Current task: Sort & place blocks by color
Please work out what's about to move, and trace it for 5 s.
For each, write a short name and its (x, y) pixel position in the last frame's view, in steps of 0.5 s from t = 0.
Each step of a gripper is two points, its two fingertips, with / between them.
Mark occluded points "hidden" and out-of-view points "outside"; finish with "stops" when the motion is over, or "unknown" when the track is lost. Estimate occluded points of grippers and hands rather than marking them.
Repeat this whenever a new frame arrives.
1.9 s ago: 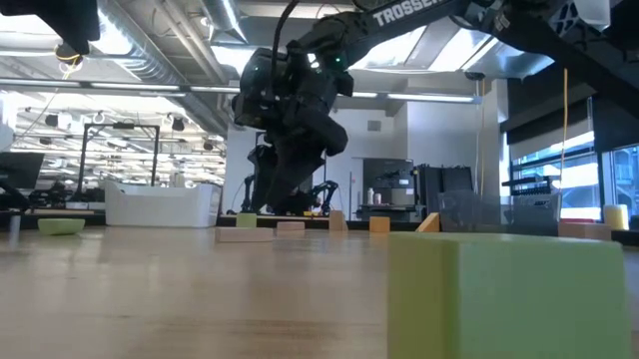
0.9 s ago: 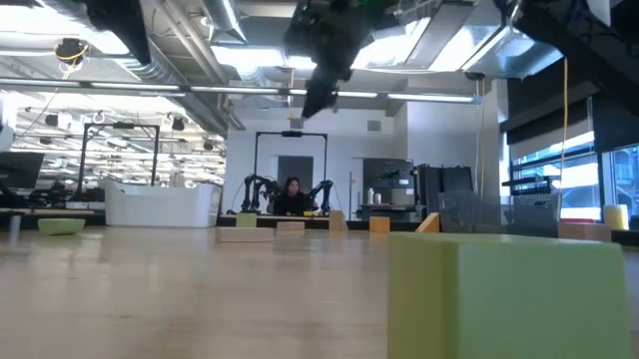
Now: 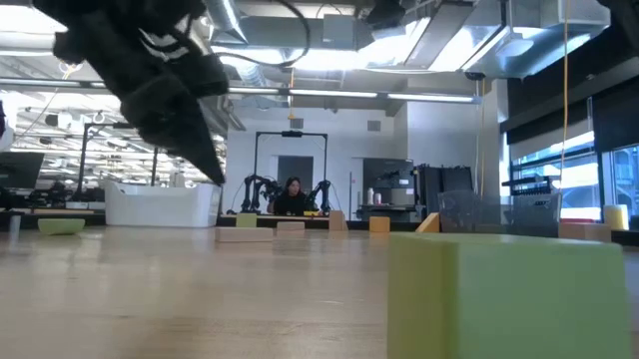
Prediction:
tan rectangular block: (245, 234) (245, 234) (245, 234) (245, 234) (245, 234) (245, 234) (245, 234) (226, 213) (195, 176) (164, 140) hidden
robot's left gripper: (226, 183)/(224, 181) (236, 194)/(235, 192) (236, 195)/(238, 192) (236, 196)/(243, 189) (238, 212)/(244, 206) (231, 247)/(241, 246) (231, 245)/(236, 249) (227, 244)/(230, 245) (244, 152)/(253, 147) (176, 141)/(186, 140) (144, 174)/(157, 174)
robot's right gripper: outside/(370, 21) (387, 16)/(376, 40) (373, 15)/(363, 37) (364, 12)/(355, 33) (364, 12)/(355, 33) (362, 11)/(354, 32) (362, 11)/(353, 32) (362, 11)/(353, 32) (370, 37)/(365, 52) stops

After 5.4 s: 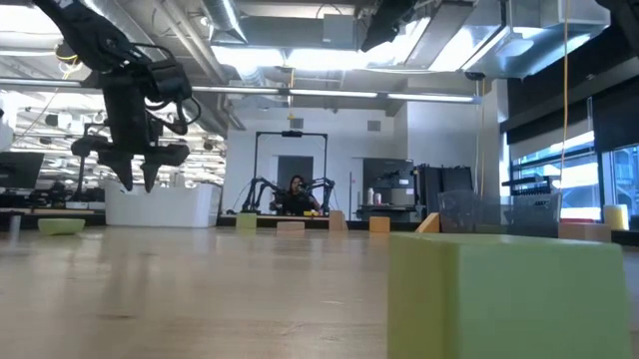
robot's left gripper: (136, 188)/(152, 190) (154, 177)/(167, 171) (73, 170)/(73, 161) (81, 167)/(73, 159) (103, 164)/(100, 157) (115, 162)/(113, 155) (117, 162)/(117, 155) (117, 162)/(117, 155) (114, 161)/(112, 154) (109, 159)/(104, 152) (115, 158)/(112, 151)
robot's right gripper: (369, 37)/(364, 51) (370, 37)/(365, 52) (368, 37)/(362, 51) (370, 37)/(363, 50) (351, 20)/(347, 36) (360, 43)/(362, 62) (377, 85)/(377, 106) (451, 61)/(433, 104) (502, 75)/(467, 110) (545, 79)/(515, 102) (584, 165)/(554, 173)

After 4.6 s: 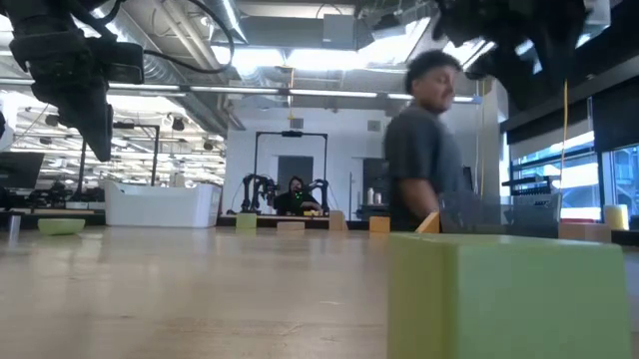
tan rectangular block: (584, 233) (584, 233) (584, 233) (584, 233) (583, 233) (581, 233) (578, 233) (506, 202) (386, 151) (324, 106) (297, 57)
robot's left gripper: (109, 159)/(104, 152) (116, 158)/(114, 151) (119, 157)/(118, 150) (119, 157)/(119, 150) (119, 158)/(119, 150) (119, 158)/(119, 151) (119, 158)/(119, 151) (121, 157)/(121, 151) (121, 157)/(121, 151) (134, 153)/(136, 148) (216, 75)/(220, 65)
robot's right gripper: (557, 95)/(527, 113) (590, 179)/(561, 185) (575, 200)/(555, 206) (592, 220)/(569, 225) (580, 242)/(557, 245) (578, 242)/(557, 245) (564, 245)/(554, 246) (472, 221)/(468, 223) (355, 138)/(355, 145) (307, 87)/(308, 98) (289, 32)/(288, 44)

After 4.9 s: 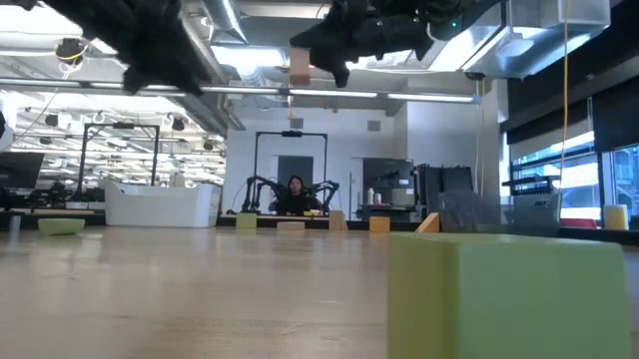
tan rectangular block: (300, 66) (286, 22) (281, 11) (281, 12) (282, 14) (282, 15) (283, 17) (268, 40) (210, 95) hidden hidden
robot's left gripper: (207, 90)/(213, 79) (234, 32)/(236, 21) (262, 26)/(263, 10) (269, 21)/(271, 5) (277, 21)/(280, 4) (283, 31)/(287, 16) (283, 30)/(286, 19) (272, 47)/(278, 39) (207, 98)/(217, 96) (157, 157)/(169, 157) (148, 188)/(161, 188)
robot's right gripper: (291, 42)/(291, 54) outside/(278, 10) outside outside outside outside outside outside/(280, 1) outside outside outside

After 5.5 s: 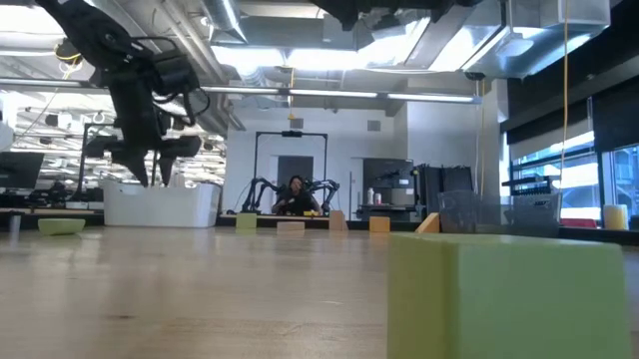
green half-round block: (61, 226) (61, 226) (61, 226) (61, 226) (61, 226) (61, 226) (61, 226) (49, 226) (40, 227) stops
robot's left gripper: (152, 184)/(170, 184) (201, 137)/(206, 126) (123, 155)/(123, 142) (67, 175)/(87, 168) (94, 171)/(100, 162) (78, 195)/(65, 190) (66, 216)/(56, 220) (81, 231)/(72, 236) (105, 217)/(102, 220) (75, 195)/(73, 198) (53, 192)/(50, 197)
robot's right gripper: outside (316, 24)/(314, 41) (325, 47)/(324, 63) stops

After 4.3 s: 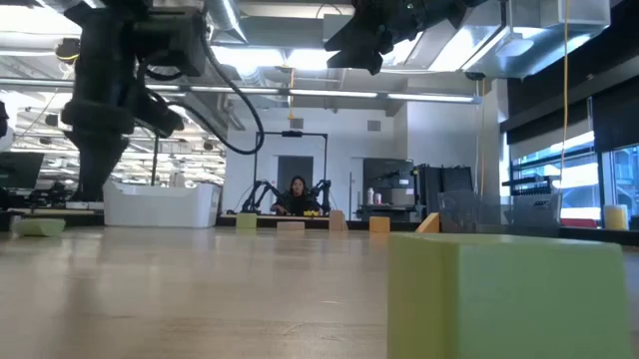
green half-round block: (39, 227) (39, 227) (38, 227) (38, 226) (40, 226) (41, 226) (48, 225) (81, 208) (175, 158) (275, 88) (316, 36)
robot's left gripper: (92, 196)/(92, 198) (58, 193)/(55, 197) (36, 198)/(33, 205) (30, 211)/(26, 220) (31, 217)/(27, 227) (44, 215)/(42, 225) (50, 226)/(49, 232) (72, 224)/(72, 227) (167, 168)/(169, 167) (304, 83)/(305, 78) (327, 29)/(325, 24)
robot's right gripper: (326, 50)/(327, 66) (326, 50)/(327, 66) (326, 50)/(327, 66) (326, 50)/(327, 66) (325, 49)/(326, 65) (322, 44)/(324, 60) (323, 44)/(324, 60) (323, 44)/(324, 60) (362, 24)/(364, 40) (408, 40)/(409, 52) (374, 6)/(365, 23)

